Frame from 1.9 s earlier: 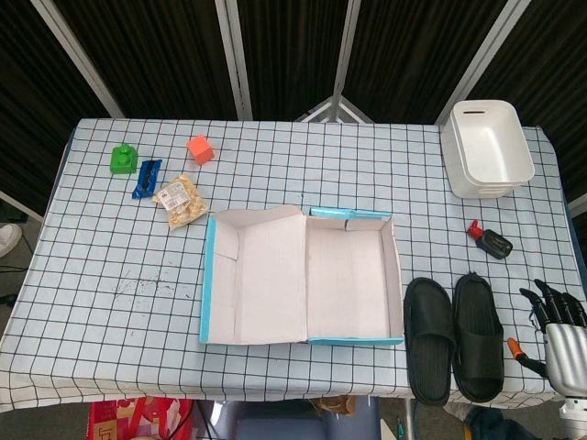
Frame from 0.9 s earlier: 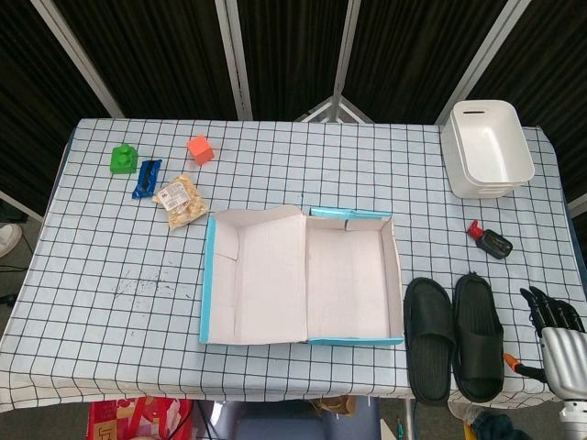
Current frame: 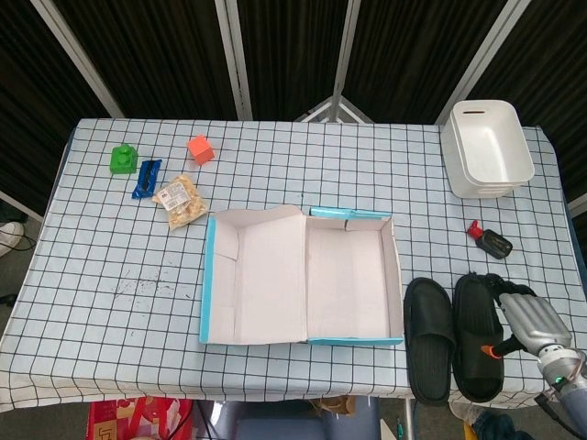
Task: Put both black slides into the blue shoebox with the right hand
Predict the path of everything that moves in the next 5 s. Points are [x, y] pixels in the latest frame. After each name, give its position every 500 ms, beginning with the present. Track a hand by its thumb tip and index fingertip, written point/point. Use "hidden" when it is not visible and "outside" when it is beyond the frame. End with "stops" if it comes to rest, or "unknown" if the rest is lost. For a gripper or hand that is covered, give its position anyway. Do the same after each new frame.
black slide sandal: [429, 340] [429, 340] [429, 340] [428, 341] [427, 338] [427, 336] [425, 334] [426, 328] [429, 318] [410, 303] [372, 292]
black slide sandal: [478, 337] [478, 337] [478, 337] [478, 332] [477, 322] [477, 314] stops
right robot hand: [483, 348]/[475, 278] [447, 346]/[437, 282] [451, 345]/[444, 286] [441, 345]/[439, 292] [434, 335]/[430, 289] [424, 334]/[422, 283] [425, 328]/[426, 277] [426, 322]/[428, 270] [426, 313]/[429, 260] [413, 305]/[418, 249] [383, 298]/[388, 241]

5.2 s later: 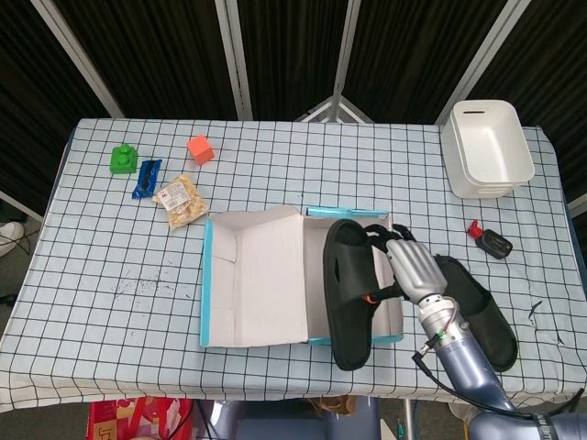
black slide sandal: [350, 291] [327, 265] [326, 264] [322, 275] [317, 283] [316, 287] [318, 289] [322, 293] [325, 296] [329, 287] [338, 270]
blue shoebox with hinged lid: [301, 278] [301, 278] [301, 278] [299, 282] [297, 288] [296, 291] [296, 290] [299, 294] [300, 300] [306, 291] [316, 271]
right robot hand: [363, 297]/[366, 239] [341, 273]/[347, 220] [338, 270]/[343, 219] [336, 281]/[338, 231] [331, 288]/[330, 240] [331, 292]/[330, 246] [335, 295]/[330, 249] [339, 298]/[332, 252] [341, 300]/[333, 255] [345, 293]/[341, 249] [352, 279]/[356, 236]

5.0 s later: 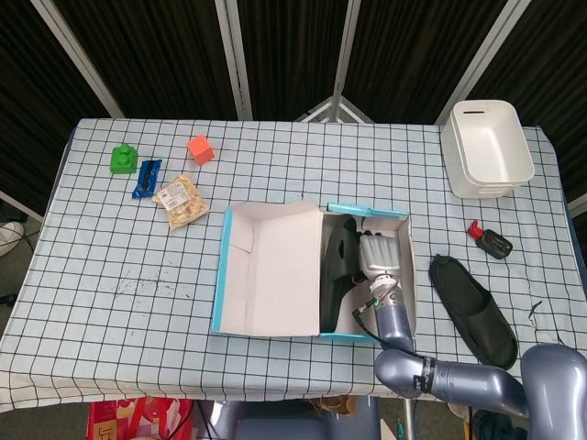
right robot hand: [352, 279]/[356, 236] [353, 279]/[359, 231] [360, 281]/[363, 224] [371, 276]/[371, 215] [374, 264]/[375, 212] [368, 247]/[368, 213] [457, 250]/[465, 183] [513, 294]/[511, 226] [527, 328]/[517, 265] [522, 350]/[509, 289] [502, 356]/[495, 298]

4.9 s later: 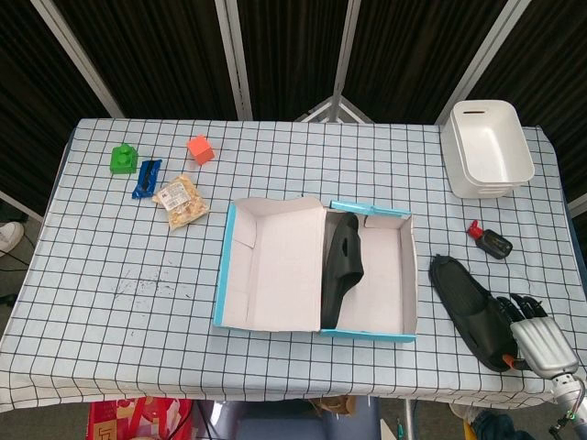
black slide sandal: [474, 313] [473, 312] [474, 309] [476, 313] [482, 312] [494, 284] [454, 252] [373, 245] [346, 244] [359, 249] [370, 261]
right robot hand: [504, 357]/[498, 299] [492, 353]/[485, 297] [496, 351]/[488, 295] [494, 355]/[487, 297] [497, 355]/[493, 296] [504, 333]/[512, 274] [461, 308]/[474, 243] [381, 299]/[392, 236] [352, 291]/[363, 236] [365, 296]/[377, 243] [376, 306]/[387, 255]

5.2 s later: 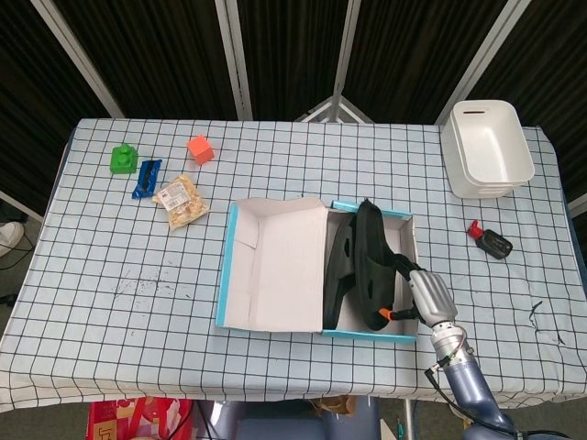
black slide sandal: [341, 269] [350, 270] [354, 272] [353, 273] [355, 273] [355, 273] [355, 273] [355, 273] [355, 273] [356, 278] [356, 283]
black slide sandal: [374, 266] [383, 271] [387, 275] [388, 271] [397, 269] [397, 269] [397, 269] [397, 269] [397, 273] [398, 287] [398, 296]
blue shoebox with hinged lid: [319, 269] [330, 270] [333, 272] [332, 272] [333, 272] [333, 272] [333, 272] [333, 272] [333, 272] [334, 277] [335, 281]
right robot hand: [381, 311]/[391, 259] [390, 316]/[398, 266] [395, 321]/[400, 272] [400, 317]/[404, 269] [421, 324]/[417, 268] [411, 320]/[409, 259] [388, 252]/[389, 222] [385, 212]/[382, 204] [378, 217]/[370, 209] [382, 229]/[372, 218] [384, 234]/[374, 222]

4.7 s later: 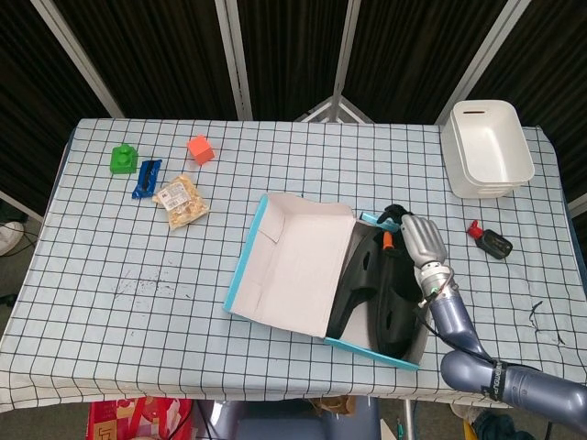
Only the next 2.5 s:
right robot hand: [387, 233]/[378, 222] [382, 236]/[371, 223] [397, 248]/[393, 240] [389, 265]/[384, 255] [384, 268]/[380, 257] [405, 278]/[402, 240]

